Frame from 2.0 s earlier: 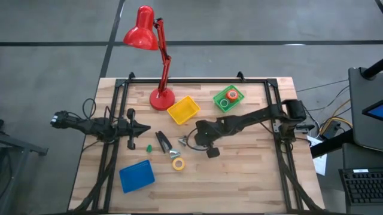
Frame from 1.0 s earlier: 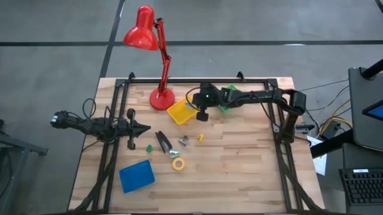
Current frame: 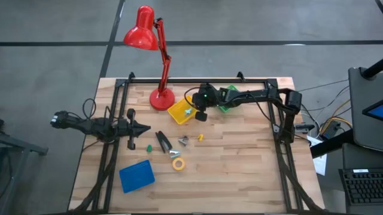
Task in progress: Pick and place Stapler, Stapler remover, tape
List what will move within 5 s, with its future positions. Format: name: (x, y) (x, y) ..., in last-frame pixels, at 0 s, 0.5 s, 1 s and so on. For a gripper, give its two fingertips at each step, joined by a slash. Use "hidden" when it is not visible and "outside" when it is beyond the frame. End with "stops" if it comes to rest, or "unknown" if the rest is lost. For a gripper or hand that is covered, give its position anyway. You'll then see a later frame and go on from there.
dark metal staple remover: (183, 141) (183, 141) (183, 141) (183, 141) (183, 141) (183, 141) (184, 141) (184, 130) (185, 116) (187, 110) (190, 110)
robot's right gripper: (192, 106)/(192, 103) (187, 128)/(187, 124) (187, 134)/(187, 129) (186, 136)/(187, 132) (185, 140)/(185, 136) (183, 139)/(183, 135) (184, 138)/(184, 137) (183, 136)/(183, 136) (184, 113)/(184, 113) (186, 107)/(186, 107) (186, 107)/(187, 105)

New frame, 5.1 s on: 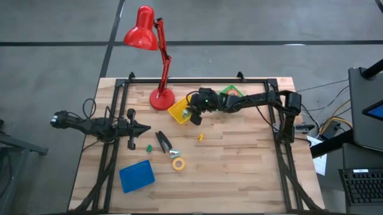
yellow tape roll: (178, 164) (178, 164) (178, 164) (178, 164) (178, 164) (178, 164) (179, 164) (179, 164) (184, 162) (192, 159) (201, 157)
robot's left gripper: (150, 128)/(150, 128) (150, 128)/(150, 128) (150, 127)/(150, 127) (140, 114)/(140, 114) (162, 131)/(162, 136) (182, 164)/(181, 172) (182, 168)/(182, 175) (182, 168)/(182, 171) (194, 161)/(194, 163) (204, 161)/(204, 163) (201, 159)/(201, 162)
robot's right gripper: (186, 109)/(187, 106) (187, 139)/(187, 135) (202, 154)/(202, 154) (209, 152)/(209, 152) (211, 153)/(211, 153) (212, 154)/(212, 153) (212, 156)/(212, 155) (213, 157)/(213, 157) (212, 154)/(212, 153) (211, 149)/(211, 149) (209, 151)/(206, 143)

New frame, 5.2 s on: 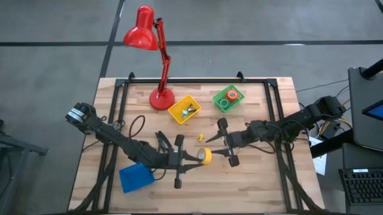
yellow tape roll: (204, 156) (204, 152) (205, 150) (205, 150) (205, 148) (207, 133) (217, 109) (223, 97) (224, 96) (224, 98) (224, 99)
robot's left gripper: (201, 157)/(201, 160) (202, 152)/(202, 155) (202, 151)/(203, 154) (203, 150)/(203, 153) (201, 143)/(203, 151) (198, 135)/(202, 147) stops
robot's right gripper: (208, 151)/(206, 142) (208, 151)/(206, 142) (208, 149)/(206, 142) (207, 146)/(207, 144) (206, 144)/(205, 142) (207, 133)/(207, 131) (222, 103)/(223, 102) (231, 93)/(232, 92) (228, 95)/(229, 94) (229, 99)/(230, 97) (228, 100)/(230, 97)

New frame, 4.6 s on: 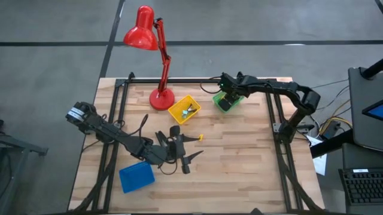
robot's left gripper: (198, 136)/(201, 147) (198, 136)/(201, 147) (197, 136)/(201, 147) (191, 135)/(196, 145) (190, 138)/(193, 148) (186, 148)/(187, 157) (177, 150)/(178, 159) (174, 154)/(175, 163) (175, 155)/(176, 163) (176, 157)/(177, 160) (178, 157)/(178, 158)
robot's right gripper: (229, 99)/(230, 97) (227, 101)/(229, 98) (224, 102)/(228, 97) (223, 107)/(226, 101) (224, 122)/(225, 116) (223, 127)/(224, 122) stops

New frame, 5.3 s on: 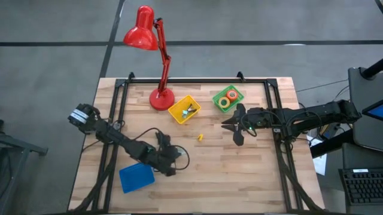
small light blue stapler: (180, 151) (188, 145) (190, 143) (191, 137) (191, 127) (189, 114) (186, 110) (184, 112) (184, 114) stops
robot's left gripper: (182, 154)/(182, 154) (187, 147)/(187, 147) (189, 145)/(189, 145) (191, 139)/(191, 139) (192, 132)/(192, 132) (190, 115)/(190, 115) (185, 110)/(185, 110) (184, 110)/(184, 110) (185, 112)/(187, 114) (191, 130)/(193, 134) (170, 145)/(170, 149)

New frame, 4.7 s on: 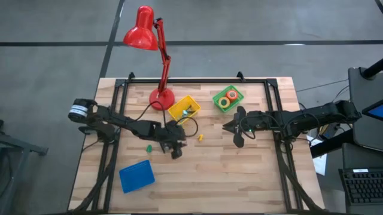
black stapler: (163, 142) hidden hidden (163, 142) (163, 142) (163, 142) (163, 142) (163, 142) (163, 142) (166, 143) (173, 146)
robot's left gripper: (186, 139)/(187, 144) (168, 145)/(167, 149) (165, 147)/(164, 151) (166, 144)/(165, 150) (165, 144)/(163, 151) (165, 144)/(163, 151) (166, 145)/(164, 151) (165, 146)/(165, 150) (167, 147)/(166, 149) (171, 148)/(171, 149) (177, 153)/(177, 155)

